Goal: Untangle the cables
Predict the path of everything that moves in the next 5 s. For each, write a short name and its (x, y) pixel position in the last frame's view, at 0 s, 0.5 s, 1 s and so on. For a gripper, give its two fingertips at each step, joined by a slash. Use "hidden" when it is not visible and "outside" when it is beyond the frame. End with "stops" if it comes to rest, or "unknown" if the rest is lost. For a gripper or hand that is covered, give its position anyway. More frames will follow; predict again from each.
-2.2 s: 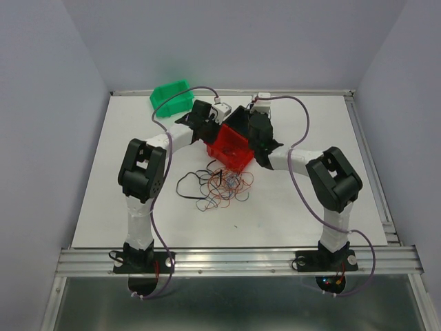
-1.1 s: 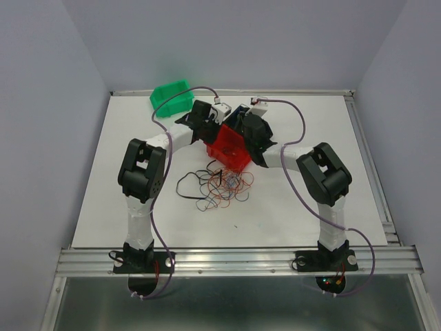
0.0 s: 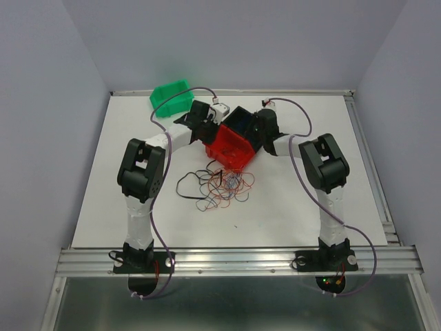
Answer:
red bin: (230, 148) (230, 148) (233, 145) (236, 142) (239, 139) stops
black bin: (246, 128) (246, 128) (247, 124) (249, 120) (251, 118) stops
thick black cable: (199, 181) (199, 181) (199, 181) (199, 181) (199, 181) (199, 181) (198, 180) (200, 176) (206, 177) (207, 186) (214, 191)
thin orange wire: (229, 185) (229, 185) (229, 185) (229, 185) (229, 185) (229, 185) (231, 185) (232, 182) (234, 176) (243, 174) (262, 175)
tangle of red and blue wires: (225, 188) (225, 188) (225, 188) (225, 188) (225, 188) (225, 188) (225, 188) (228, 185) (234, 180) (241, 179) (260, 181)
thin blue wire: (245, 122) (245, 123) (247, 119) (249, 115) (252, 113) stops
robot's left gripper: (213, 139)/(215, 140) (213, 139)/(215, 140) (213, 139)/(214, 140) (222, 131)/(224, 132) (214, 125)/(227, 133) (213, 143)/(223, 157) (225, 176)/(225, 177) (227, 163)/(227, 163) (226, 166)/(226, 166) (223, 161)/(228, 177) (226, 174)/(230, 187)
robot's right gripper: (244, 128)/(244, 128) (244, 124)/(247, 124) (241, 119)/(254, 122) (256, 114)/(271, 118) (252, 147)/(266, 147) (245, 164)/(258, 160) (257, 162)/(270, 158) (243, 167)/(256, 159) (230, 174)/(230, 173) (245, 166)/(245, 166) (278, 158)/(278, 158)

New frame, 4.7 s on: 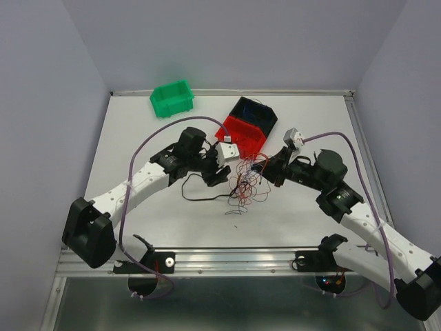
thick black cable: (212, 188) (215, 193) (215, 187) (205, 163) (174, 122) (166, 108) (193, 119) (212, 138) (205, 147) (178, 116) (201, 95)
thin orange wire: (249, 177) (271, 175) (286, 171) (288, 161) (276, 139) (252, 141) (220, 158) (213, 170) (216, 173) (232, 168) (241, 166)
tangle of red and blue wires: (247, 183) (268, 179) (285, 175) (293, 168) (301, 158) (291, 167) (232, 181) (210, 185) (210, 185) (215, 184) (219, 184)
robot's left gripper: (224, 166)/(228, 180) (229, 184)/(232, 197) (232, 194)/(233, 196) (218, 155)/(218, 155) (165, 109)/(165, 109) (145, 99)/(145, 99) (193, 105)/(193, 105) (214, 130)/(214, 130) (221, 142)/(221, 142) (191, 120)/(191, 120) (207, 102)/(207, 102)
robot's right gripper: (251, 165)/(251, 165) (293, 158)/(293, 158) (307, 158)/(307, 158) (318, 158)/(318, 158) (340, 161)/(340, 161) (339, 161)/(339, 161) (259, 173)/(275, 160) (242, 171)/(253, 151) (224, 154)/(231, 141) (258, 126)/(258, 126) (252, 147)/(252, 147)

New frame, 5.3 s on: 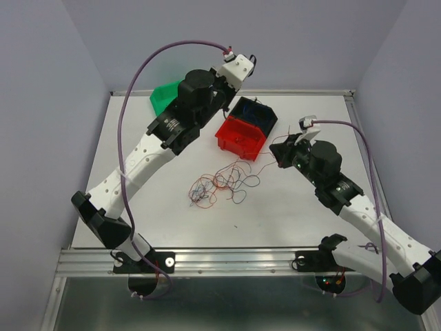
thick black cable: (238, 86) (246, 85) (218, 95) (225, 69) (245, 75) (248, 110) (242, 123) (238, 132) (238, 136) stops
robot's left gripper: (233, 81)/(233, 81) (248, 85)/(248, 85) (224, 85)/(224, 85) (229, 56)/(229, 56) (254, 63)/(254, 63) (255, 100)/(255, 100) (243, 131)/(243, 131) (236, 143)/(236, 143) (236, 146)/(236, 146) (237, 139)/(239, 147) (238, 125)/(241, 135)
robot's right gripper: (269, 145)/(269, 145) (277, 150)/(277, 150) (281, 151)/(281, 151) (279, 152)/(279, 152) (280, 153)/(280, 153) (283, 153)/(283, 153) (283, 153)/(283, 153) stops

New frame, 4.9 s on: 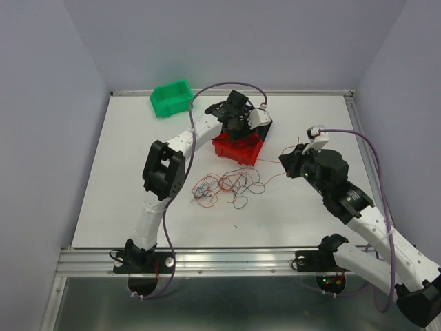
thin orange wire: (251, 172) (249, 171) (248, 168) (269, 152) (317, 117) (321, 102) (299, 97) (309, 83) (381, 87) (400, 94) (395, 145)
tangle of red and blue wires: (225, 186) (225, 186) (226, 186) (247, 190) (298, 197) (290, 195) (256, 186) (273, 175) (289, 180) (299, 182) (287, 199)
robot's left gripper: (238, 128)/(241, 139) (235, 130)/(239, 141) (247, 144)/(250, 161) (259, 149)/(262, 159) (255, 172)/(255, 183) (256, 162)/(258, 181) (270, 133)/(275, 153) (273, 154)/(278, 165) (286, 183)/(288, 188) (285, 189)/(285, 189) (271, 179)/(277, 190)
robot's right gripper: (280, 155)/(280, 155) (275, 156)/(275, 156) (262, 153)/(262, 153) (263, 141)/(263, 141) (308, 64)/(308, 64) (337, 40)/(337, 40) (300, 43)/(300, 43) (296, 23)/(296, 23) outside outside outside

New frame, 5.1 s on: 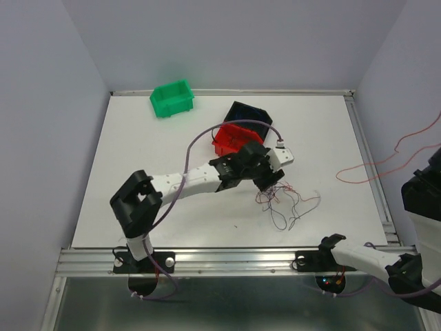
thin orange wire: (393, 157) (337, 121) (292, 111) (273, 117) (265, 122) (271, 123) (269, 128) (235, 125) (198, 107) (164, 94) (152, 89)
robot's left gripper: (270, 170)/(276, 183) (247, 140)/(261, 165) (239, 116)/(252, 143) (260, 117)/(270, 142) (267, 115)/(274, 130) (274, 137)/(274, 137) (250, 111)/(250, 111) (234, 95)/(234, 95) (202, 71)/(202, 71) (167, 74)/(167, 74) (153, 61)/(153, 61)
robot's right gripper: outside (367, 27)/(367, 27) (284, 67)/(284, 67) (269, 74)/(269, 74) (260, 82)/(260, 82) (277, 80)/(277, 80) (292, 134)/(292, 134) (250, 151)/(250, 151) (243, 148)/(250, 148) (257, 150)/(268, 148) (261, 153)/(273, 151)

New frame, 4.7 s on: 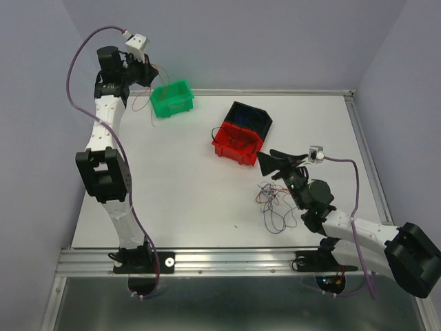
green bin: (172, 99) (172, 99) (172, 99) (172, 99) (173, 100) (179, 111) (183, 117) stops
thin orange wire: (152, 93) (151, 86) (154, 85) (166, 98) (170, 102) (177, 111) (181, 116) stops
robot's left gripper: (159, 71)/(159, 71) (152, 59)/(152, 59) (155, 64)/(155, 64) (173, 80)/(173, 80) (176, 96)/(176, 96) (187, 112)/(187, 112) (185, 109)/(187, 110) (174, 106)/(185, 115) (201, 118)/(213, 134) (258, 161)/(263, 180) (268, 184)/(270, 190)
robot's right gripper: (258, 150)/(270, 149) (262, 153)/(273, 151) (264, 153)/(275, 151) (267, 156)/(277, 154) (268, 158)/(278, 156) (267, 158)/(276, 156) (267, 158)/(277, 156) (262, 160)/(274, 159) (267, 175)/(286, 178) (293, 172)/(309, 178) (296, 174)/(311, 181)

